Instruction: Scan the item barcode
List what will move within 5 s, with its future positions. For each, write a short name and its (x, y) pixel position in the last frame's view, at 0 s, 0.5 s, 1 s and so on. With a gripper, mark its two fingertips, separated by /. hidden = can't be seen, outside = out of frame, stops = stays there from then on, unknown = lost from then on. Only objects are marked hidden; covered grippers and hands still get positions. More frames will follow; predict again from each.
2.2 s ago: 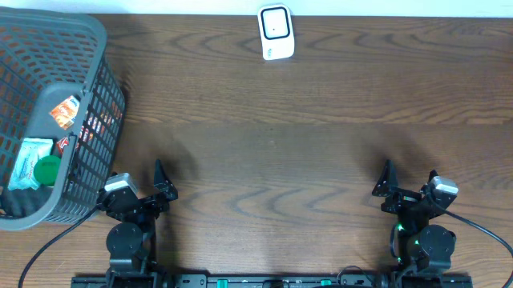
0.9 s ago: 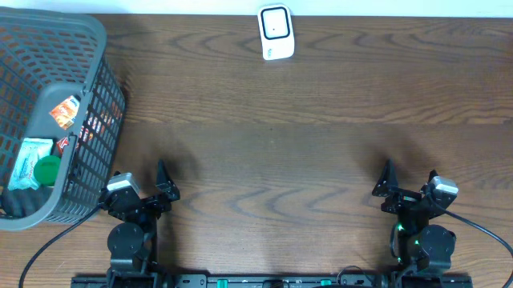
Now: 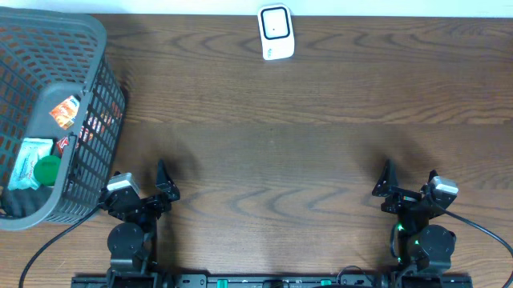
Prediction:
robot's left gripper: (119, 173)/(159, 162) (119, 173)/(159, 162) (119, 173)/(159, 162) (119, 173)/(159, 162) (119, 173)/(159, 162) (119, 173)/(159, 162) (119, 173)/(159, 162) (134, 171)/(174, 166) (131, 152)/(174, 148) (124, 138)/(170, 135) (110, 99)/(159, 94)

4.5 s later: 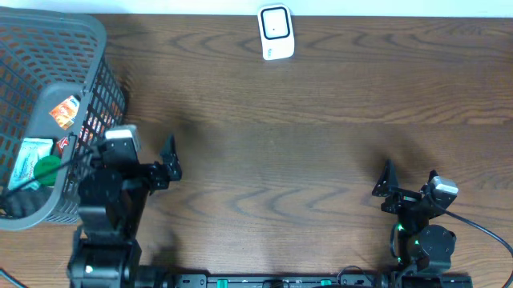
white jar with green lid: (50, 170) (50, 170) (50, 170) (50, 170) (50, 170) (50, 170) (50, 170) hidden hidden hidden (11, 70)
robot's left gripper: (124, 138)/(170, 135) (110, 99)/(159, 94) (34, 103)/(84, 81) outside/(34, 111) (25, 168)/(56, 136) (35, 181)/(62, 148) (47, 187)/(73, 156) (57, 185)/(74, 165) (55, 183)/(72, 163) (11, 135)/(29, 111) (19, 87)/(36, 64)

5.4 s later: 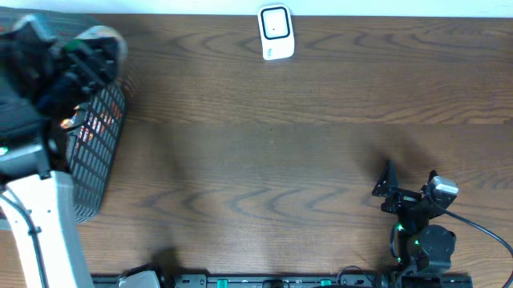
white jar with green lid: (97, 47) (180, 71) (215, 109) (215, 123) (218, 131) (215, 141) (214, 147) stops
robot's left gripper: (101, 58)/(122, 43) (179, 77)/(205, 71) (202, 114)/(228, 111) (200, 128)/(225, 124) (204, 131)/(229, 130) (202, 145)/(227, 144) (202, 154)/(226, 152) (196, 153)/(231, 149) (172, 117)/(215, 110) (54, 129)/(93, 99) (27, 132)/(58, 99)

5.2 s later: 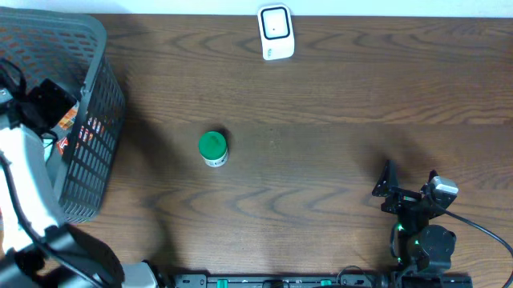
small orange packet: (66, 112) hidden hidden hidden hidden hidden hidden (151, 50) (222, 80) hidden hidden
robot's left gripper: (34, 130)/(63, 98) (56, 138)/(82, 111) (49, 126)/(75, 99) (56, 129)/(80, 103) (58, 126)/(78, 104) (62, 125)/(75, 110) (11, 108)/(27, 89) (69, 66)/(90, 52) (232, 79)/(255, 79) (263, 124)/(283, 127) (258, 137)/(292, 144)

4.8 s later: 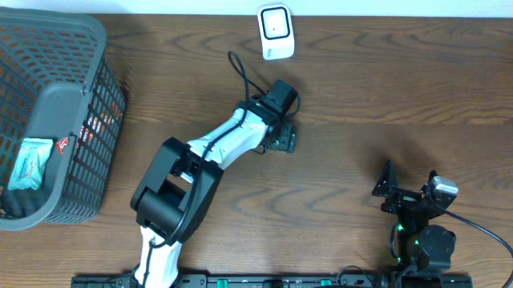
long red snack bar: (88, 129) (88, 129) (88, 129) (88, 129) (88, 129) (88, 129) (88, 129) (88, 129) (88, 129) (88, 129) (72, 121)
robot's left gripper: (261, 138)/(290, 143) (258, 118)/(295, 125) (165, 59)/(215, 55) (52, 92)/(100, 67) (14, 149)/(41, 107) (46, 156)/(62, 117) (62, 157)/(69, 119) (68, 161)/(68, 123) (77, 167)/(77, 131) (75, 147)/(75, 145) (48, 136)/(48, 135)

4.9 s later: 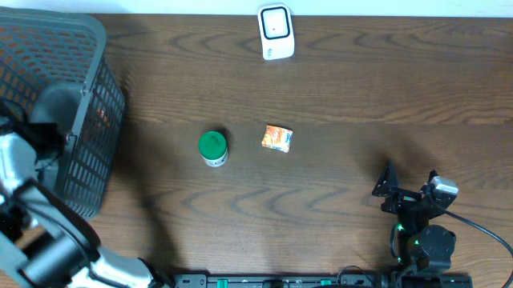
long red snack bar: (79, 127) (43, 98) (46, 73) (107, 66) (192, 74) (274, 107) (295, 123) (300, 115) (300, 111) (300, 108) (295, 114)
robot's left gripper: (61, 145)/(61, 144) (24, 112)/(24, 110) (33, 83)/(33, 81) (85, 72)/(85, 71) (170, 71)/(171, 70) (260, 100)/(261, 99) (290, 110)/(291, 110) (301, 80)/(302, 80) (291, 82)/(293, 82) (305, 109)/(306, 109) (301, 113)/(316, 120)

